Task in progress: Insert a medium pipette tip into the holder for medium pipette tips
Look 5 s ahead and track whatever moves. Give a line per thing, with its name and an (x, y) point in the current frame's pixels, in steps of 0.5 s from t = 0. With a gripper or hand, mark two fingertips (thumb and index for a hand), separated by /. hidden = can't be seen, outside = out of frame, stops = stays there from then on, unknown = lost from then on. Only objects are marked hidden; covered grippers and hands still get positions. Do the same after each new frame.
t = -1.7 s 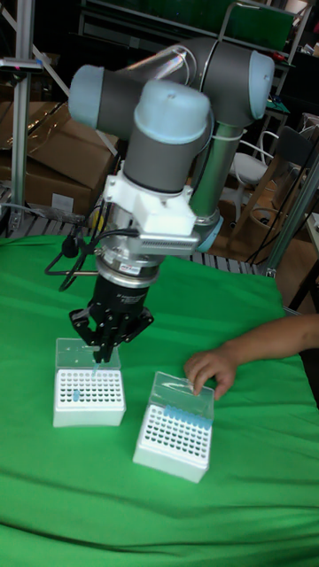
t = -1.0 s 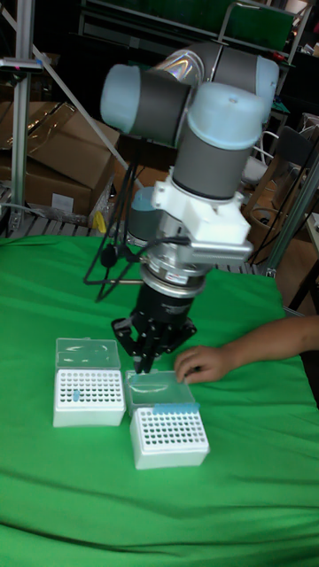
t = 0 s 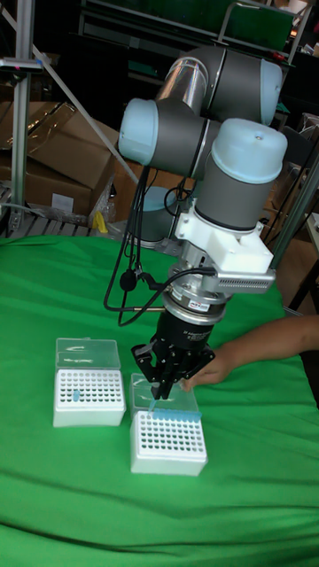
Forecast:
blue pipette tip: (153, 404) (155, 406) (157, 409) (154, 412) (153, 413) (153, 414) (153, 413) (153, 410) (153, 409) stops
white tip box with clear lid and row of blue tips: (168, 425) (168, 427) (168, 429) (168, 429) (169, 428) (170, 428) (171, 425) (171, 421) (171, 420) stops
black two-finger gripper: (157, 399)/(165, 398) (158, 402)/(166, 401) (159, 405)/(168, 404) (156, 407)/(165, 406) (144, 407)/(155, 405) (126, 405)/(139, 402) (106, 401)/(120, 397) (80, 395)/(97, 390) (75, 396)/(89, 392) (74, 399)/(85, 396) (75, 399)/(83, 397)
human hand: (187, 387)/(182, 386) (189, 388)/(185, 390) (190, 390)/(187, 394) (190, 390)/(187, 393) (191, 389)/(187, 392) (194, 389)/(188, 391) (195, 388)/(188, 389) (194, 386)/(187, 385) stops

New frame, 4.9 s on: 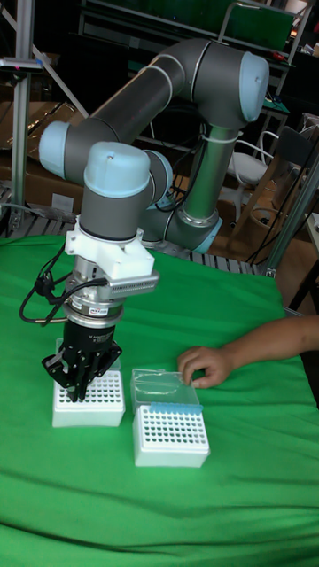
blue pipette tip: hidden hidden hidden (94, 382) (119, 386) (139, 390) (148, 397) (148, 401) (147, 405) (146, 407) (145, 410)
white tip box with clear lid and row of blue tips: (170, 419) (169, 419) (169, 419) (168, 419) (168, 420) (167, 421) (168, 422) (168, 423) (168, 423) stops
black two-finger gripper: (74, 401)/(82, 399) (78, 392)/(87, 390) (83, 382)/(91, 380) (96, 378)/(104, 376) (122, 381)/(130, 380) (142, 386)/(150, 385) (151, 391)/(159, 391) (150, 396)/(159, 395) (150, 400)/(158, 399) (140, 401)/(151, 400) (124, 403)/(139, 399)
human hand: (193, 385)/(186, 384) (194, 386)/(187, 384) (194, 386)/(188, 385) (194, 386)/(189, 385) (195, 387)/(189, 386) (196, 388)/(190, 387) (196, 389)/(190, 388) (195, 388)/(189, 388) (195, 388)/(189, 388) (196, 389)/(190, 389) (197, 391)/(191, 391)

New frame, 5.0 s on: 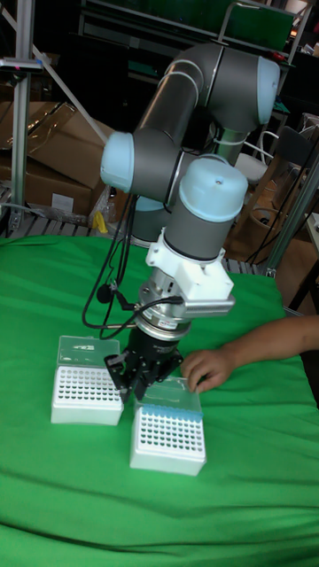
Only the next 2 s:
blue pipette tip: (151, 410) (194, 405) (237, 400) (196, 394) (155, 388)
blue pipette tip: (145, 410) (189, 406) (232, 403) (191, 395) (150, 387)
white tip box with clear lid and row of blue tips: (168, 425) (204, 416) (239, 406) (204, 404) (169, 402)
black two-finger gripper: (124, 403)/(139, 399) (115, 387)/(128, 386) (106, 371)/(118, 372) (100, 363)/(111, 364) (95, 354)/(104, 356)
human hand: (197, 391)/(191, 391) (215, 376)/(210, 379) (233, 362)/(228, 367) (216, 367)/(208, 369) (198, 372)/(187, 372)

